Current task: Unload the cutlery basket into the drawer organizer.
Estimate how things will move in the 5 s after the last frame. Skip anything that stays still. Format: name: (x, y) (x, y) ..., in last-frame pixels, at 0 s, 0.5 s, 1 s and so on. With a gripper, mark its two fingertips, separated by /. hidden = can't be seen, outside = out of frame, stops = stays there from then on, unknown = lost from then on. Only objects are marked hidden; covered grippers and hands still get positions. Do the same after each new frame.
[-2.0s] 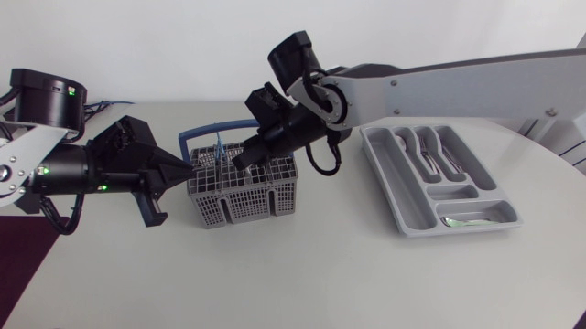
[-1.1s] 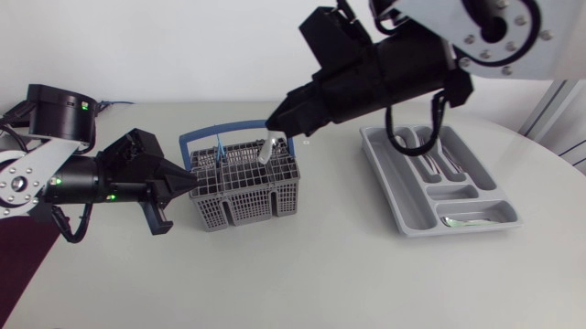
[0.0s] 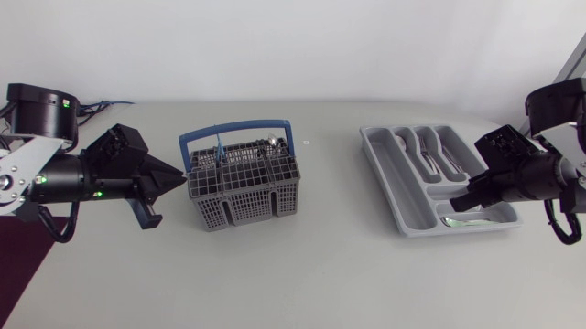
silver utensil with broad handle: (462, 207) (464, 213) (465, 218) stops
small silver spoon: (270, 155) (270, 155) (270, 155) (270, 155) (270, 155) (270, 155) (270, 155) (271, 155) (269, 153) (261, 150) (235, 155)
thin blue straw: (223, 163) (223, 163) (223, 163) (223, 163) (223, 163) (223, 163) (224, 162) (225, 162) (225, 161) (222, 163) (215, 179)
thin blue straw: (218, 169) (218, 169) (218, 169) (218, 169) (218, 169) (218, 169) (219, 169) (219, 169) (220, 168) (219, 170) (219, 187)
robot's left gripper: (184, 181)/(189, 189) (177, 179)/(182, 187) (172, 180)/(178, 187) (171, 175)/(176, 181) (173, 155)/(179, 161) (172, 150)/(178, 155) (176, 138)/(182, 142) (193, 140)/(198, 143) (190, 151)/(194, 154) (197, 168)/(200, 172) (232, 194)/(234, 200)
robot's right gripper: (468, 191)/(469, 191) (467, 207)/(468, 206) (446, 210)/(469, 198) (381, 190)/(402, 173) (307, 173)/(308, 172) (276, 171)/(276, 171) (276, 160)/(276, 160) (284, 202)/(284, 202) (291, 189)/(291, 189) (291, 172)/(291, 172) (286, 158)/(286, 158)

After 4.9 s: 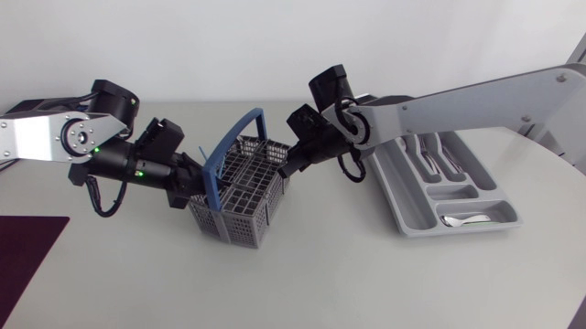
grey cutlery basket with blue handle: (241, 185) (240, 189) (240, 189) (244, 189) (248, 189) (252, 189) (256, 189) (257, 189) (258, 189) (255, 179) (259, 174)
small silver spoon: (237, 153) (225, 164) (225, 164) (220, 162) (220, 164) (220, 166) (221, 168) (222, 169) (223, 169) (219, 174) (225, 179)
thin blue straw: (214, 177) (218, 188) (218, 188) (220, 191) (227, 192) (234, 193) (240, 194) (242, 194) (244, 194) (262, 187) (277, 180)
thin blue straw: (218, 185) (223, 195) (223, 195) (228, 194) (236, 193) (244, 192) (250, 192) (252, 191) (255, 191) (271, 183) (285, 175)
robot's left gripper: (222, 189)/(225, 195) (189, 176)/(192, 181) (189, 197)/(191, 203) (206, 223)/(207, 230) (230, 224)/(232, 232) (185, 189)/(188, 194) (185, 157)/(189, 162) (205, 157)/(208, 160) (211, 155)/(215, 158) (199, 164)/(203, 168) (204, 184)/(207, 188)
robot's right gripper: (288, 162)/(288, 162) (306, 155)/(306, 155) (293, 168)/(293, 168) (278, 159)/(278, 159) (284, 151)/(284, 151) (315, 159)/(315, 159) (321, 201)/(321, 201) (307, 214)/(307, 214) (301, 205)/(301, 205) (307, 175)/(307, 175) (313, 153)/(313, 153)

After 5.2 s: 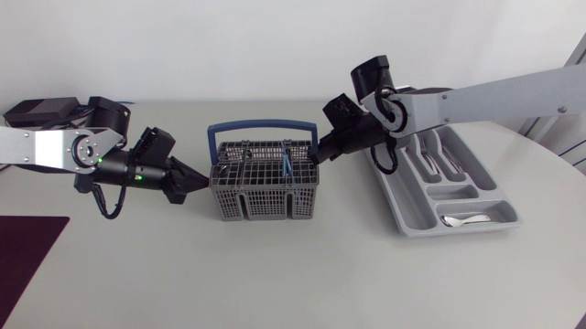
robot's left gripper: (210, 186)/(214, 191) (193, 172)/(196, 177) (195, 169)/(200, 176) (204, 172)/(218, 194) (215, 160)/(237, 196) (216, 163)/(238, 196) (217, 164)/(235, 188) (223, 168)/(234, 183) (226, 172)/(231, 179) stops
robot's right gripper: (317, 152)/(317, 152) (334, 150)/(334, 150) (347, 163)/(356, 158) (334, 186)/(361, 164) (337, 196)/(365, 172) (338, 197)/(367, 173) (340, 200)/(369, 175) stops

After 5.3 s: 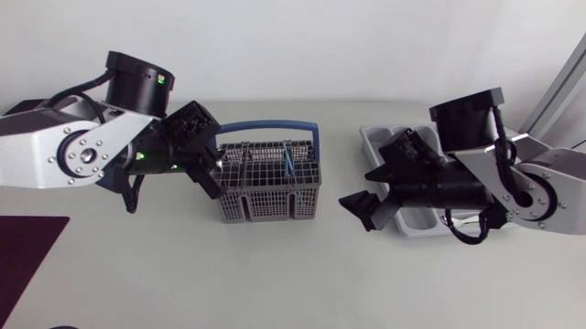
small silver spoon: (224, 172) (216, 154) (208, 132) (228, 155) (259, 170) (271, 168) (273, 163) stops
robot's left gripper: (221, 160)/(223, 163) (215, 134)/(218, 137) (201, 115)/(204, 119) (220, 138)/(223, 141) (248, 152)/(251, 155) (258, 151)/(261, 153) (265, 141)/(268, 143) (261, 138)/(265, 140) stops
robot's right gripper: (338, 205)/(367, 179) (337, 202)/(366, 175) (335, 197)/(366, 167) (331, 197)/(364, 163) (302, 218)/(334, 172) (292, 206)/(325, 162) (273, 195)/(304, 154) (264, 171)/(282, 147) (265, 159)/(276, 145) (268, 158)/(273, 152) (271, 156)/(271, 155)

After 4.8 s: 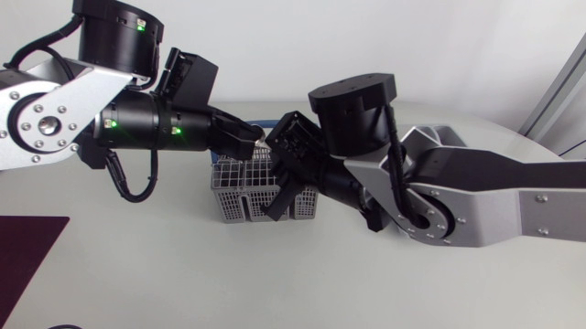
small silver spoon: (274, 158) (270, 164) (331, 167) (411, 191) (451, 212) (469, 213) (470, 210) (470, 213) (471, 216) stops
robot's left gripper: (260, 142)/(264, 143) (246, 128)/(268, 137) (207, 89)/(243, 101) (210, 112)/(244, 137) (223, 132)/(253, 162) (234, 137)/(262, 170) (237, 140)/(265, 173) (238, 139)/(265, 174) (256, 147)/(281, 182) (275, 154)/(295, 185) (285, 162)/(295, 177)
robot's right gripper: (270, 156)/(271, 154) (268, 167)/(269, 166) (323, 170)/(323, 170) (403, 194)/(403, 194) (441, 215)/(441, 215) (463, 217)/(463, 217) (470, 212)/(469, 208) (470, 213)/(469, 176) (435, 219)/(442, 178) (418, 245)/(423, 202) (415, 249)/(420, 206)

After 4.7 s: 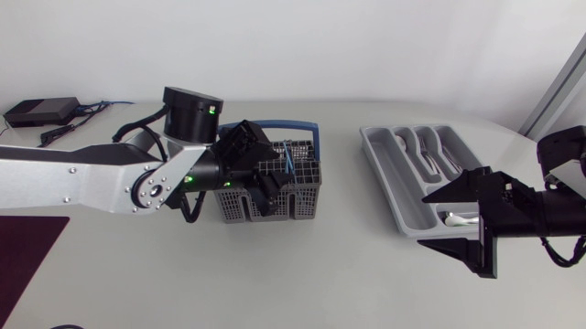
thin blue straw: (286, 179) (286, 179) (285, 179) (284, 174) (282, 154) (296, 143) (325, 154) (339, 162) (338, 160) (343, 167) (379, 173)
robot's left gripper: (280, 162)/(295, 187) (289, 166)/(295, 175) (292, 167)/(294, 170) (290, 159)/(291, 161) (288, 136)/(290, 138) (296, 126)/(298, 129) (333, 140)/(335, 142) (342, 139)/(343, 140) (341, 133)/(343, 134) (330, 123)/(342, 133) (265, 73)/(293, 86)
robot's right gripper: (416, 245)/(421, 202) (414, 251)/(418, 208) (412, 252)/(416, 209) (410, 252)/(414, 206) (404, 247)/(412, 195) (379, 229)/(396, 179) (344, 212)/(360, 172) (333, 186)/(345, 163) (332, 179)/(334, 175) (331, 190)/(331, 189) (374, 190)/(374, 190)

